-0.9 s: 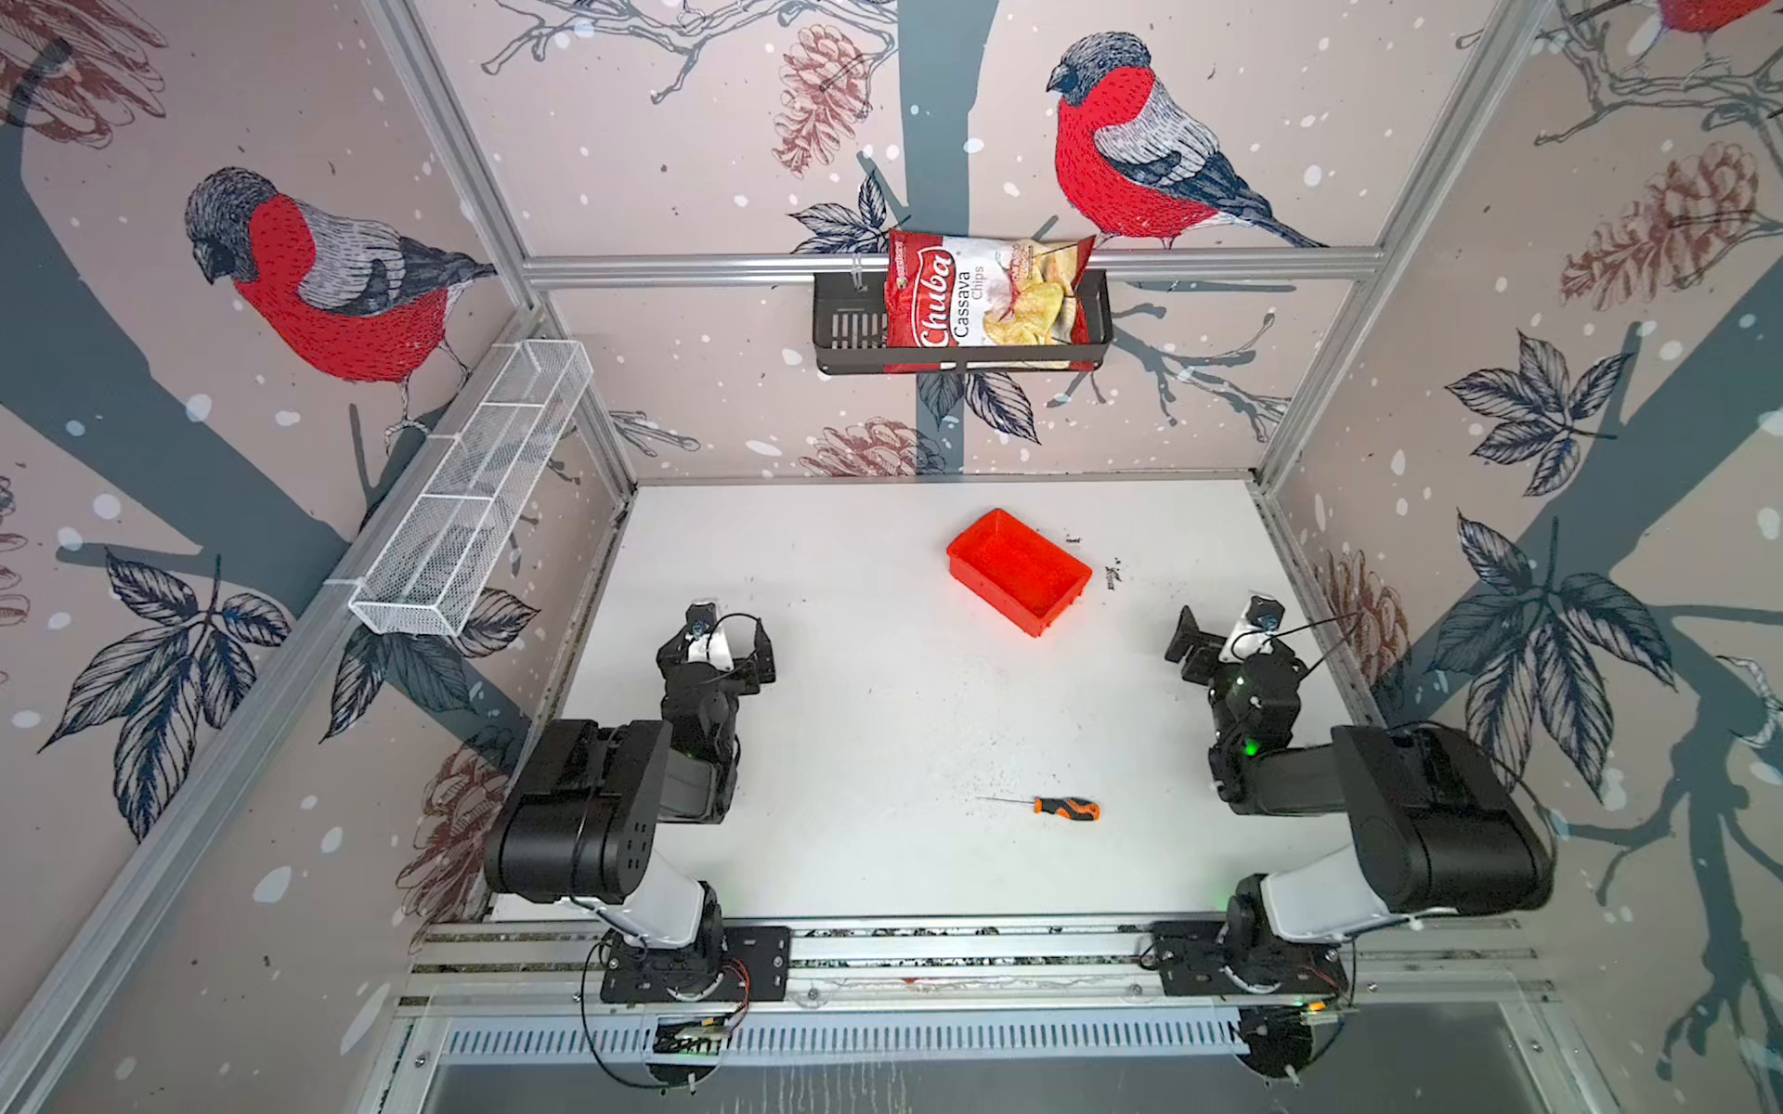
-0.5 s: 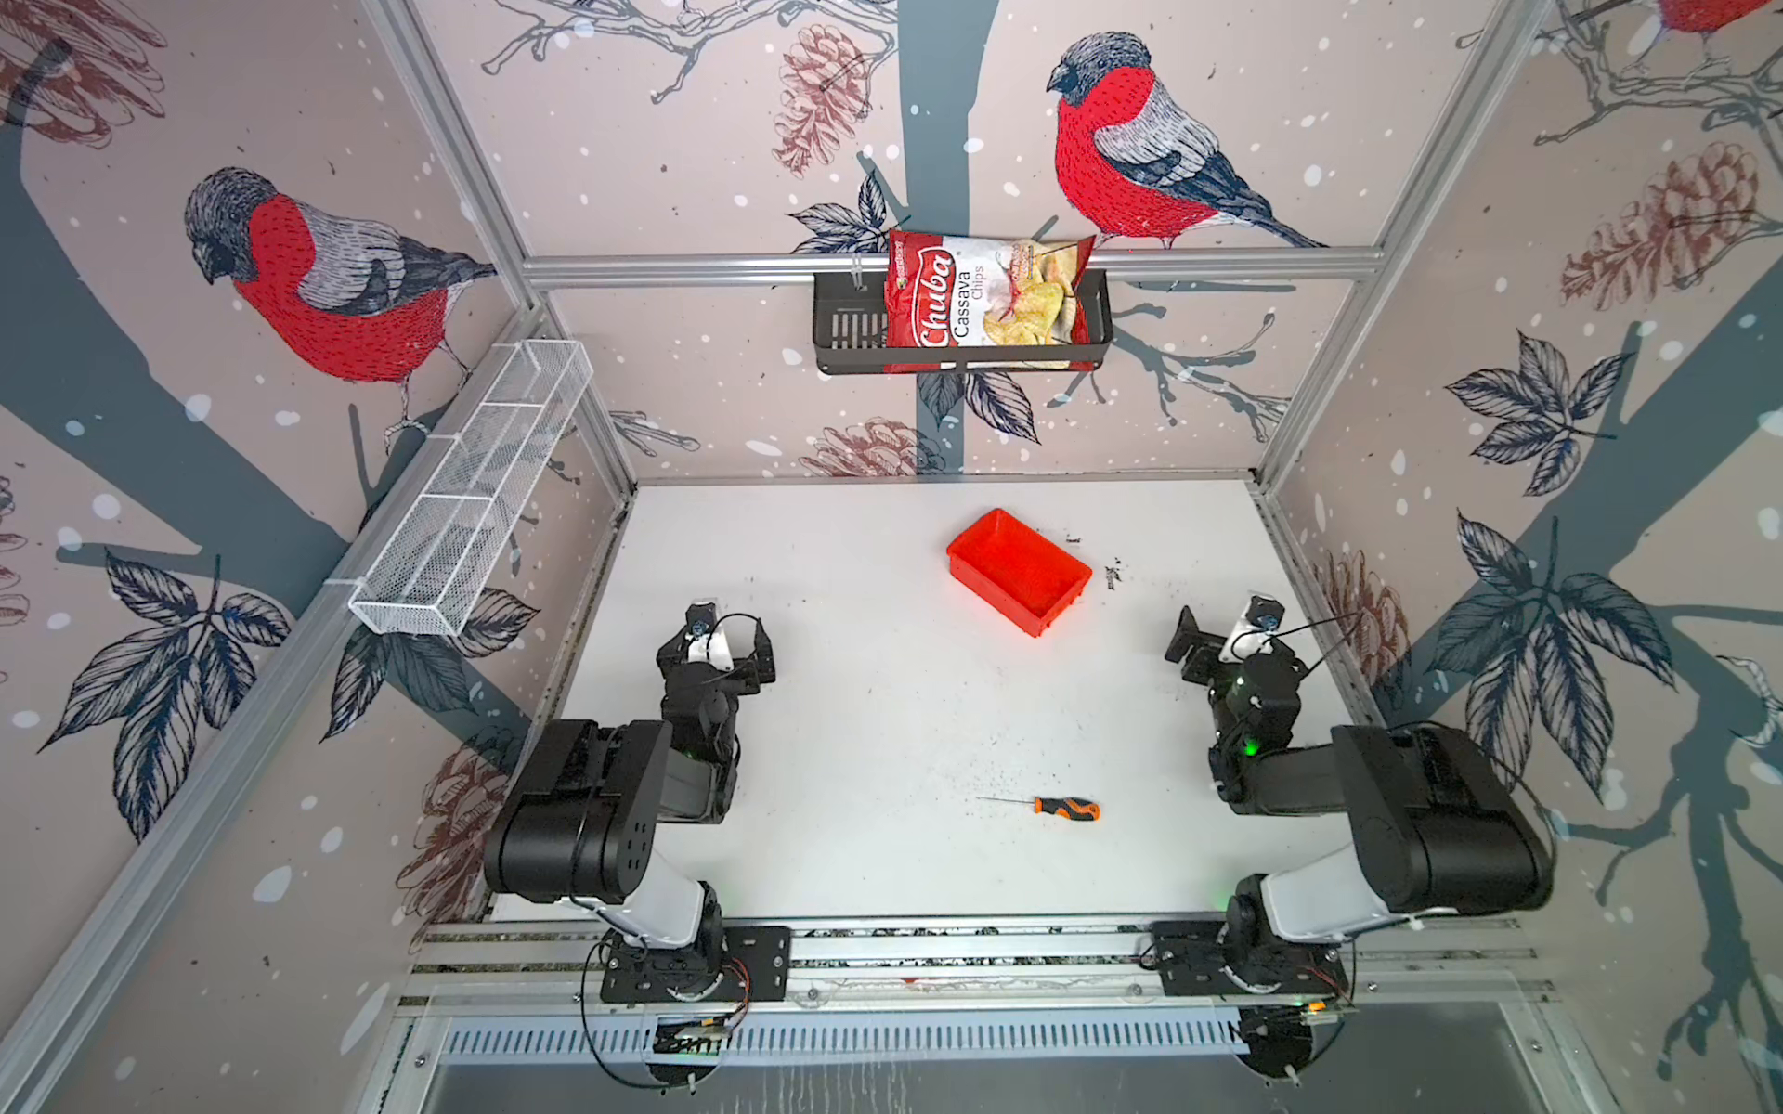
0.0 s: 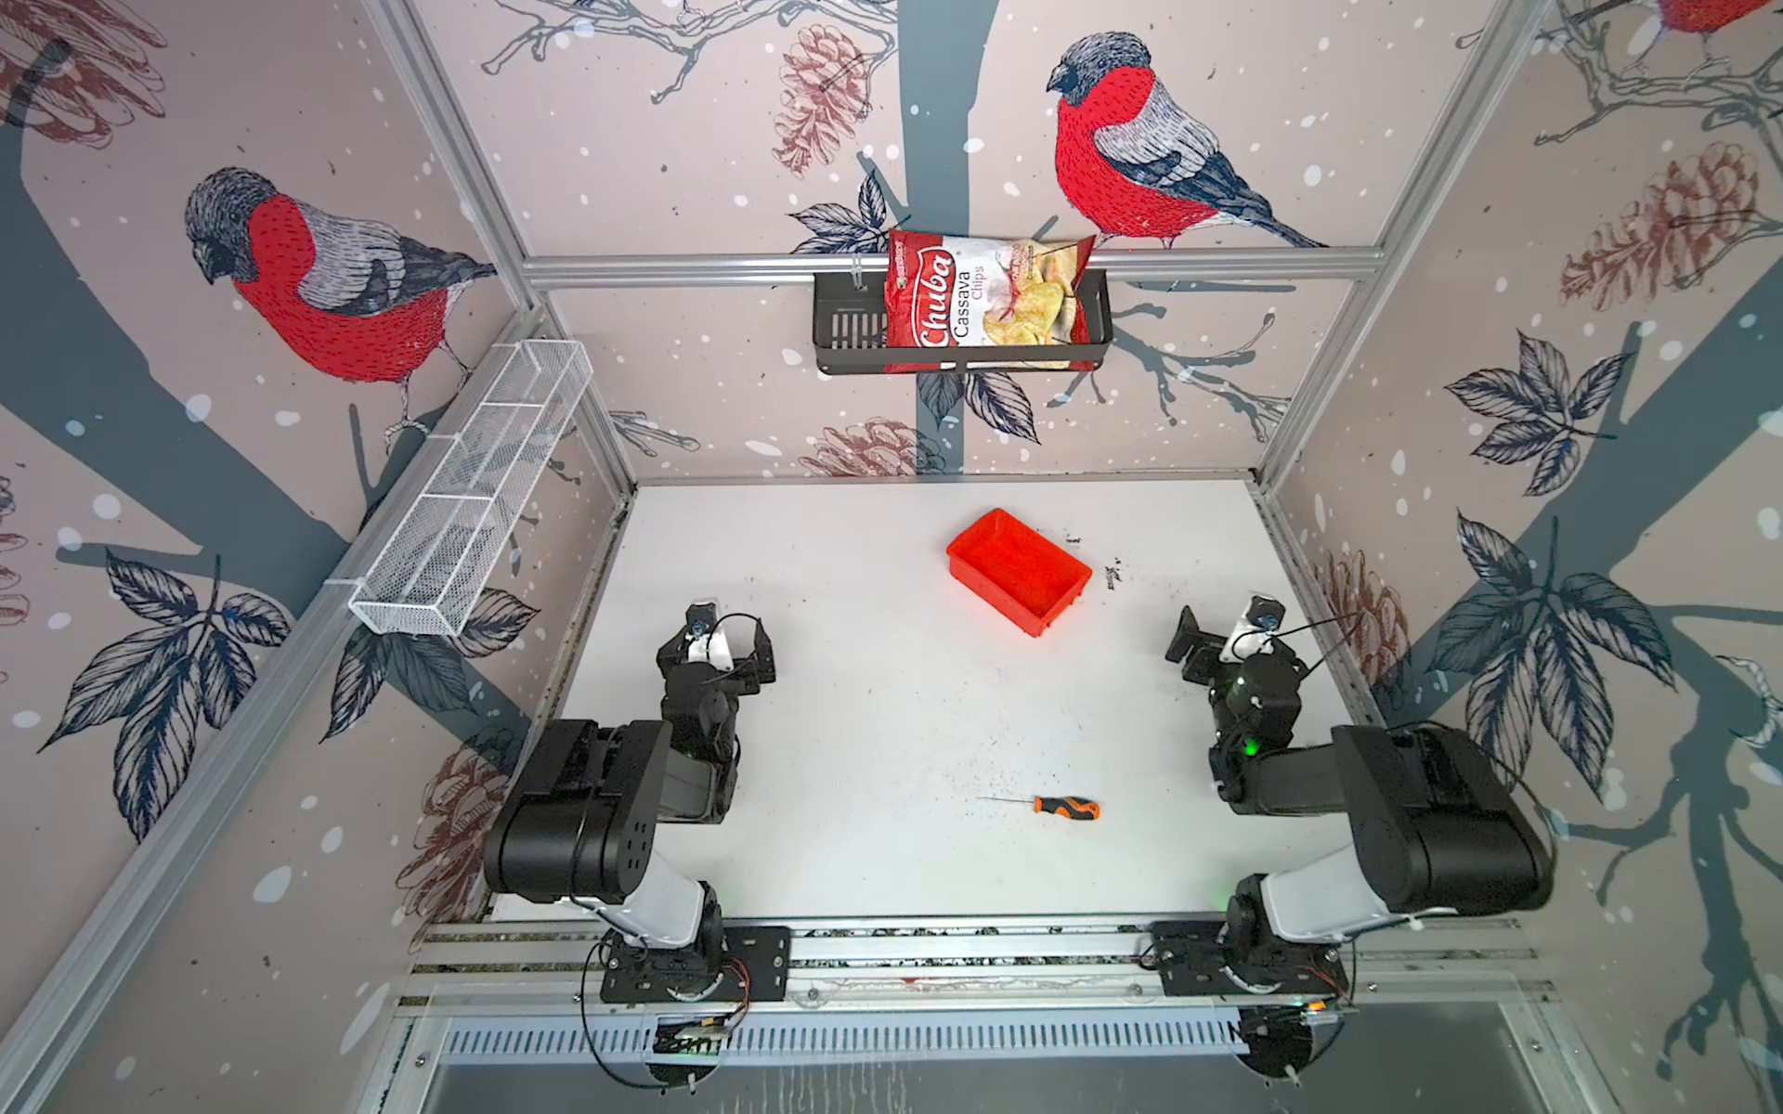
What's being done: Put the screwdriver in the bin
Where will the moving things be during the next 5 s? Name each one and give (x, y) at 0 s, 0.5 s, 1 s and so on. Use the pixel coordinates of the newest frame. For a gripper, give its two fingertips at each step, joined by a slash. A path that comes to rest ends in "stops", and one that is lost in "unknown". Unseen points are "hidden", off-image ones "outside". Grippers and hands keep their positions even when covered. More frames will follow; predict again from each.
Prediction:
orange and black screwdriver: (1048, 805) (1048, 805) (1048, 805) (1048, 805) (1048, 805) (1048, 805) (1048, 805) (1048, 796) (1050, 788) (1048, 759) (1050, 684)
left gripper: (685, 624)/(761, 621) (698, 608)/(776, 605) (750, 570)/(821, 588) (798, 583)/(859, 620) (817, 612)/(873, 663) (819, 629)/(873, 685) (819, 638)/(872, 699) (819, 638)/(872, 699) (821, 638)/(872, 699) (824, 638)/(874, 699) (843, 640)/(899, 705)
right gripper: (1187, 604)/(1256, 604) (1189, 597)/(1262, 597) (1167, 585)/(1244, 580) (1110, 618)/(1182, 599) (1037, 718)/(1080, 662) (1036, 786)/(1059, 721) (1050, 830)/(1059, 769) (1055, 812)/(1061, 780) (1058, 802)/(1064, 779) (1061, 781)/(1068, 757) (1057, 717)/(1072, 692)

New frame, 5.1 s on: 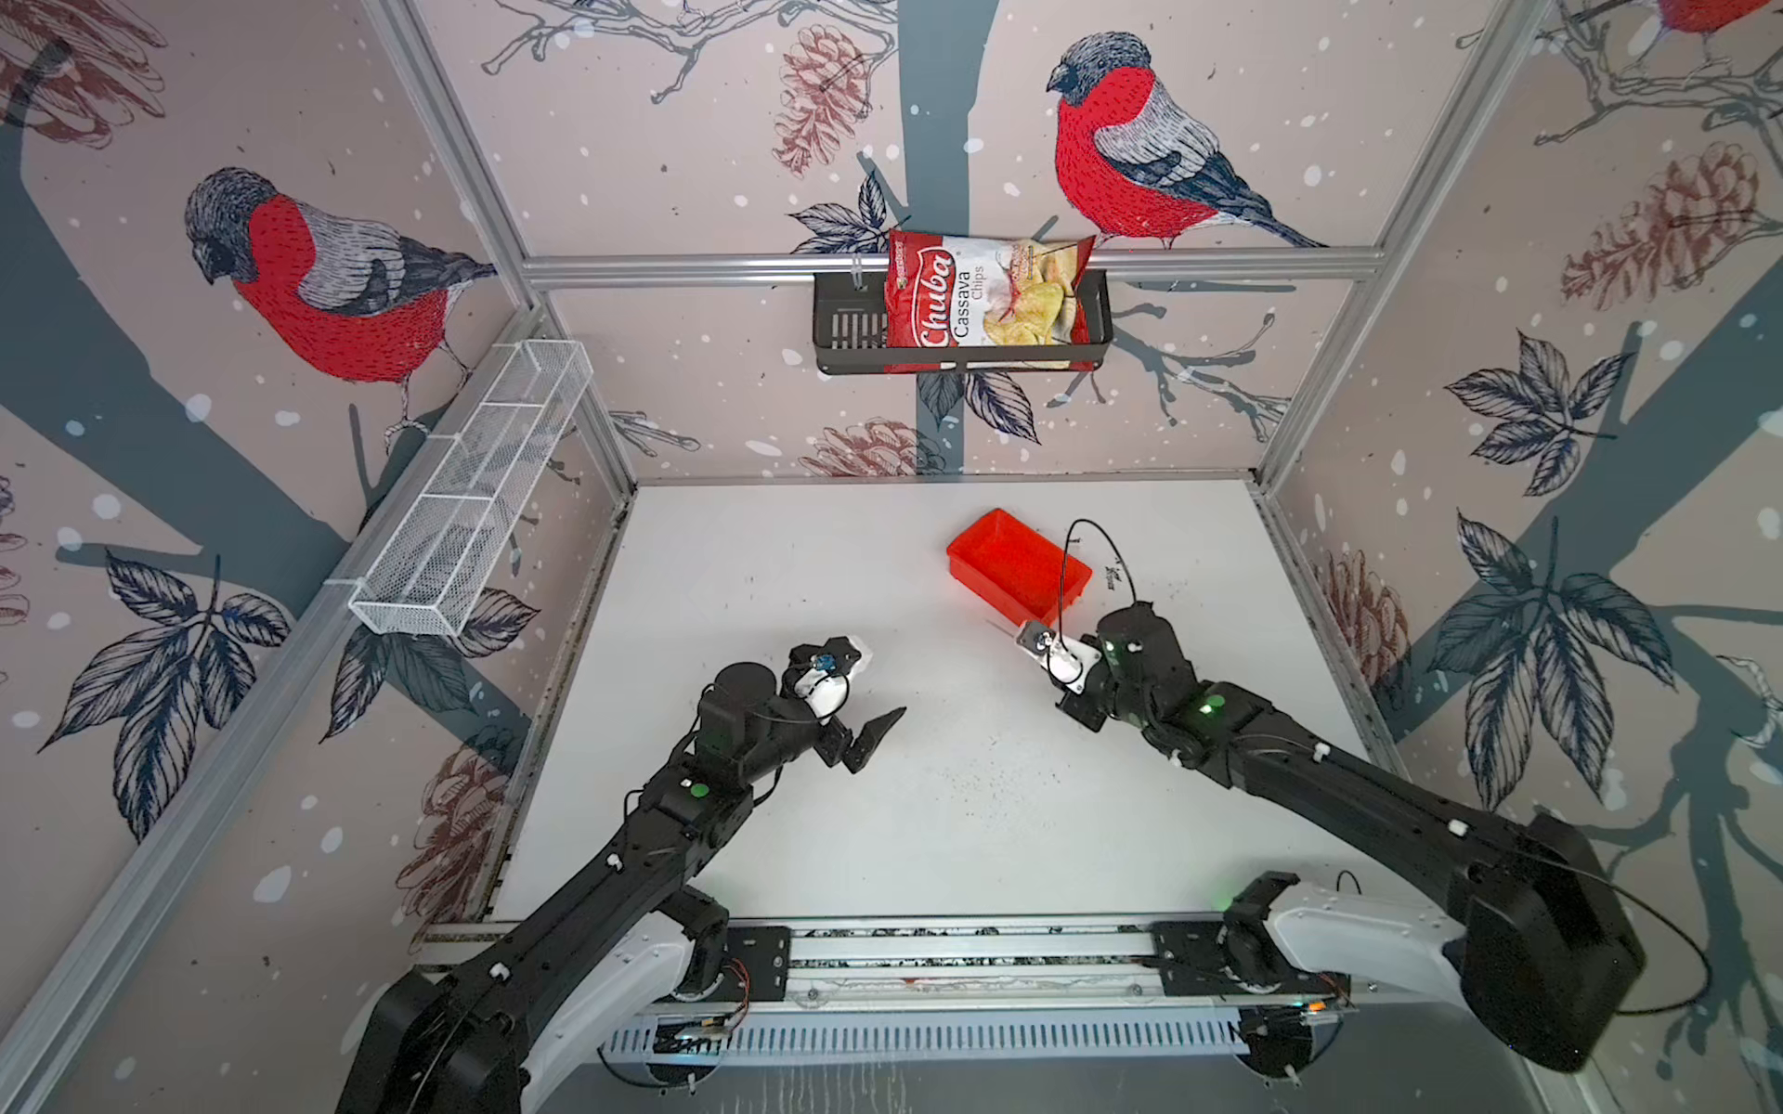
orange and black screwdriver: (1050, 660) (1034, 576) (1020, 563) hidden hidden (1014, 579) stops
left gripper: (850, 641)/(908, 707) (878, 637)/(931, 700) (880, 632)/(933, 693) (878, 632)/(931, 691) (875, 632)/(928, 691) (872, 632)/(925, 691) (844, 629)/(911, 677) (772, 627)/(839, 652) (718, 638)/(795, 645) (693, 626)/(769, 627) (684, 621)/(759, 618)
right gripper: (1056, 696)/(1073, 671) (1040, 618)/(1060, 600) (1017, 590)/(1037, 577) (1012, 593)/(1032, 579) (1006, 590)/(1025, 577) (1006, 582)/(1031, 560) (1014, 579)/(1061, 543) (1114, 615)/(1181, 593) (1154, 627)/(1225, 619) (1166, 619)/(1240, 616) (1166, 613)/(1240, 607)

